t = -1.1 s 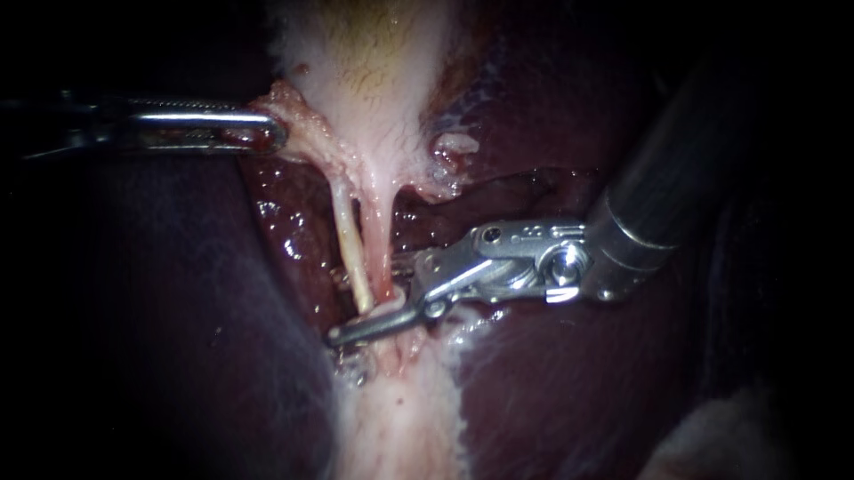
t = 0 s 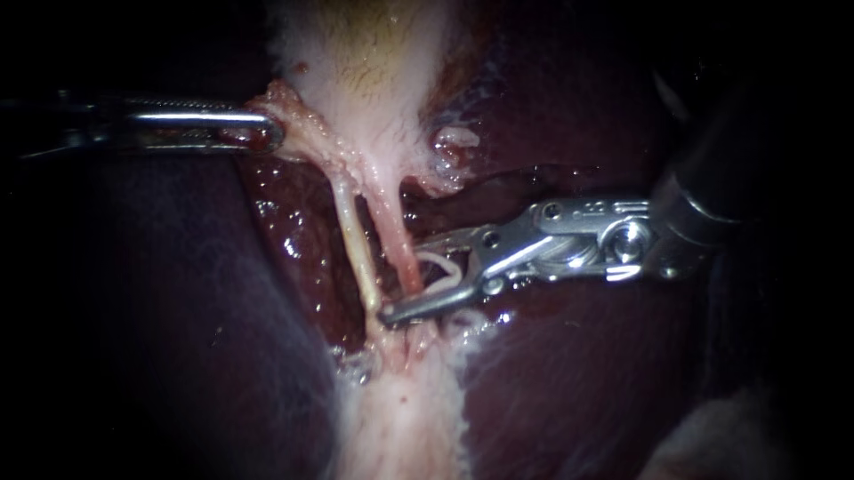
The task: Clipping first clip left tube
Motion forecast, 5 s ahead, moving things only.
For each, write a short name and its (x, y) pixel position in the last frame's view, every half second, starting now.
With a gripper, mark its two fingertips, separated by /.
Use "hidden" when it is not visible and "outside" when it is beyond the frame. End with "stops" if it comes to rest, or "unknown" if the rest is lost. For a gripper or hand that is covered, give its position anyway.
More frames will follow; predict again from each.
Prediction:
white surgical clip: (431, 276) (480, 259) (472, 277) (432, 284) (416, 289) (412, 285) (411, 280) (392, 296) (384, 300) (377, 307) (373, 332)
right gripper: (380, 316)/(395, 251) (426, 295)/(432, 232) (415, 320)/(426, 251) (375, 327)/(391, 256) (363, 328)/(379, 265) (363, 323)/(378, 263) (364, 317)/(378, 257) (346, 335)/(358, 273) (337, 341)/(345, 279) (330, 349)/(335, 286) (325, 374)/(329, 309)

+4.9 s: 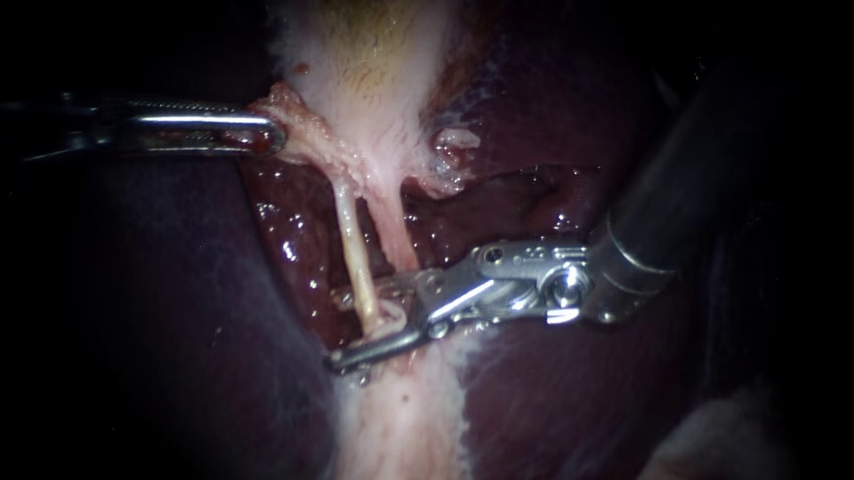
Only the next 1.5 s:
white surgical clip: (375, 321) (364, 363) (355, 378) (352, 379)
pale yellow tube: (355, 257) (345, 281) (337, 293) (335, 293)
pink tube: (396, 252) (395, 265) (393, 274) (392, 275)
right gripper: (327, 363)/(334, 299) (316, 408)/(311, 341) (307, 427)/(297, 358) (304, 428)/(294, 359)

